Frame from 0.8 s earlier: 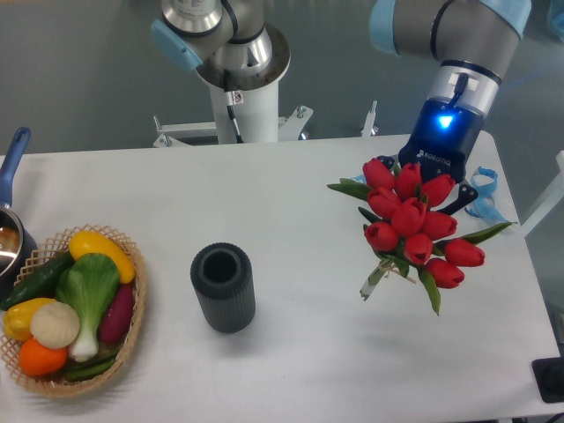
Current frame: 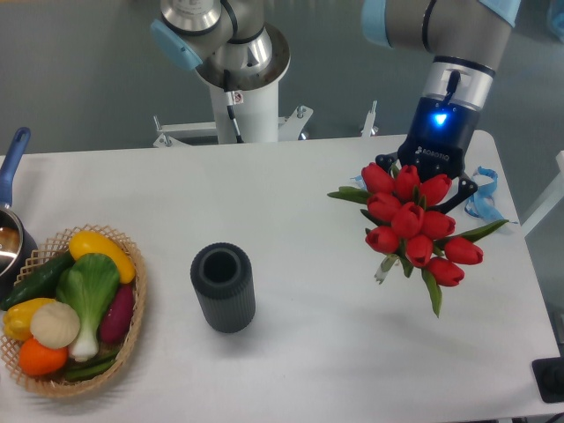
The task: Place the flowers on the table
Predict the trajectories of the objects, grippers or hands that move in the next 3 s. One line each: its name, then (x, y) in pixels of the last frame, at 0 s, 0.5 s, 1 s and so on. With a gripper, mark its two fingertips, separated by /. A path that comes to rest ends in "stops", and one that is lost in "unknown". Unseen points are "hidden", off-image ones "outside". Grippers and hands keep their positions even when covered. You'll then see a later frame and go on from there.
red tulip bouquet: (414, 231) (408, 244) (380, 274) (379, 294) (379, 309) stops
gripper: (411, 239)/(396, 233) (416, 242)/(401, 238) (399, 253)/(388, 248) (403, 281)/(393, 274) (407, 294)/(383, 276) (444, 277)/(400, 252) (503, 219)/(450, 198)

